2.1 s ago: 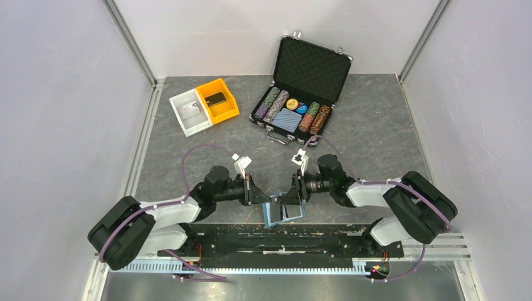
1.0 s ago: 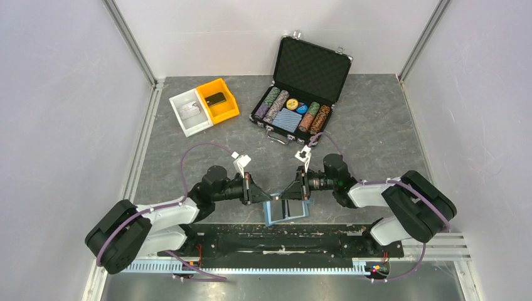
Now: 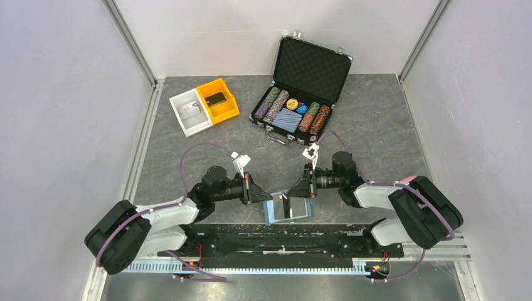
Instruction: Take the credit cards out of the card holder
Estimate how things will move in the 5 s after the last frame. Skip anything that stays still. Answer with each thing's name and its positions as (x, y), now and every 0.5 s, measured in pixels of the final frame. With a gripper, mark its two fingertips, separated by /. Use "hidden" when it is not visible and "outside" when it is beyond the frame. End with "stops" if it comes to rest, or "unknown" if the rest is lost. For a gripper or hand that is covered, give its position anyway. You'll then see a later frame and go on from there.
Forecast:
black credit card: (293, 206) (289, 197) (297, 187) (294, 191) (283, 202) (280, 203) (280, 203) (279, 192) (266, 164) (241, 126) (222, 101)
robot's left gripper: (272, 197)/(272, 197) (269, 199)/(269, 199) (270, 189)/(278, 189) (267, 164)/(279, 167) (274, 181)/(281, 185) (275, 189)/(278, 191) (276, 194)/(276, 194) (275, 187)/(275, 187) (262, 158)/(262, 158) (229, 115)/(229, 115) (213, 97)/(213, 97)
robot's right gripper: (286, 194)/(286, 194) (292, 185)/(292, 185) (299, 175)/(299, 175) (296, 178)/(296, 178) (284, 189)/(284, 189) (281, 188)/(281, 188) (281, 190)/(281, 190) (280, 184)/(286, 172) (287, 174)/(299, 160) (292, 181)/(305, 169) (289, 178)/(303, 167)

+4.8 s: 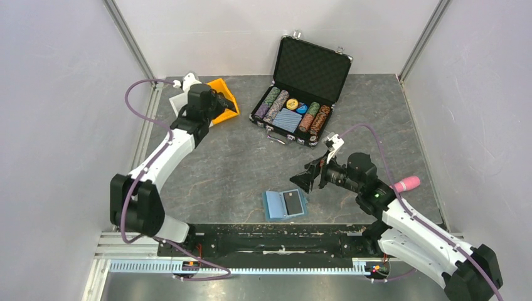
black credit card: (227, 104) (216, 97) stops
robot's left gripper: (222, 101)/(222, 101) (209, 90)/(209, 90) (212, 90)/(212, 90) (213, 93)/(213, 93) (213, 92)/(213, 92) (212, 94)/(215, 92) (211, 92)/(218, 87) (209, 83)/(220, 75) (204, 112)/(222, 101) (215, 171)/(231, 162) (234, 187)/(250, 181)
robot's right gripper: (290, 178)/(304, 166) (289, 177)/(303, 167) (287, 172)/(302, 162) (286, 168)/(301, 157) (285, 168)/(301, 157) (285, 168)/(301, 157) (285, 167)/(301, 157) (283, 169)/(298, 159) (283, 177)/(298, 170) (290, 183)/(307, 177) (292, 190)/(307, 185)

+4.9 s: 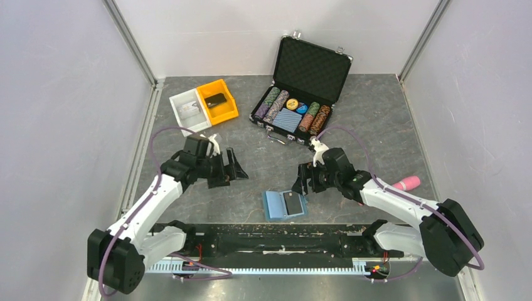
black credit card: (293, 203) (293, 203) (293, 203) (293, 204) (292, 204) (291, 204) (291, 205) (290, 206) (287, 205) (285, 204) (281, 202)
robot's left gripper: (230, 183)/(247, 177) (246, 187)/(259, 184) (275, 194)/(279, 194) (278, 205)/(282, 204) (280, 204)/(285, 203) (282, 203)/(286, 202) (285, 204)/(285, 204) (285, 206)/(285, 206) (284, 204)/(284, 204) (280, 204)/(280, 204) (276, 201)/(276, 201)
robot's right gripper: (293, 188)/(308, 184) (290, 188)/(299, 185) (292, 195)/(298, 193) (295, 200)/(300, 199) (296, 201)/(299, 200) (297, 202)/(298, 202) (297, 203)/(298, 202) (297, 202)/(298, 202) stops

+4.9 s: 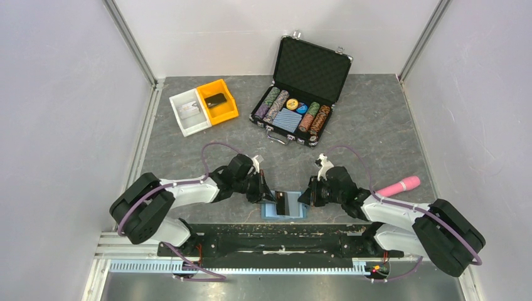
black credit card: (282, 203) (278, 199) (275, 195) (277, 188) (279, 182) (277, 194) (275, 207) (275, 207) (275, 206) (240, 146) (216, 118)
robot's left gripper: (277, 201)/(277, 201) (273, 200)/(273, 200) (270, 194)/(270, 194) (273, 182)/(273, 182) (271, 182)/(271, 182) (256, 180)/(267, 180) (262, 193)/(269, 195) (272, 199)/(272, 199) (271, 197)/(271, 197) (235, 141)/(235, 141) (201, 108)/(201, 108)
robot's right gripper: (299, 199)/(300, 199) (294, 193)/(297, 192) (285, 189)/(293, 185) (283, 195)/(288, 189) (285, 191)/(285, 191) (285, 204)/(285, 204) (283, 213)/(283, 213) (283, 213)/(283, 213) (284, 214)/(281, 206) (282, 199)/(287, 184) (282, 198)/(290, 183)

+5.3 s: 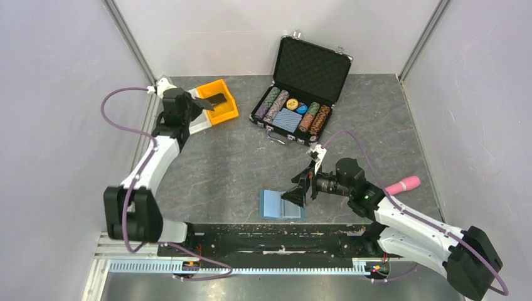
black credit card: (205, 104) (210, 100) (213, 97) stops
robot's left gripper: (200, 102)/(200, 102) (209, 97)/(209, 97) (210, 89)/(210, 89) (210, 92)/(210, 92) (211, 92)/(211, 92) (212, 93)/(213, 92) (211, 92)/(216, 87) (208, 91)/(214, 85) (218, 109)/(226, 103) (256, 173)/(262, 172) (264, 202)/(267, 202)
robot's right gripper: (281, 195)/(291, 180) (278, 193)/(289, 180) (277, 190)/(289, 177) (279, 189)/(291, 176) (279, 187)/(292, 174) (280, 187)/(294, 175) (281, 187)/(294, 175) (282, 187)/(297, 175) (285, 190)/(300, 182) (290, 198)/(299, 195) (293, 204)/(300, 203)

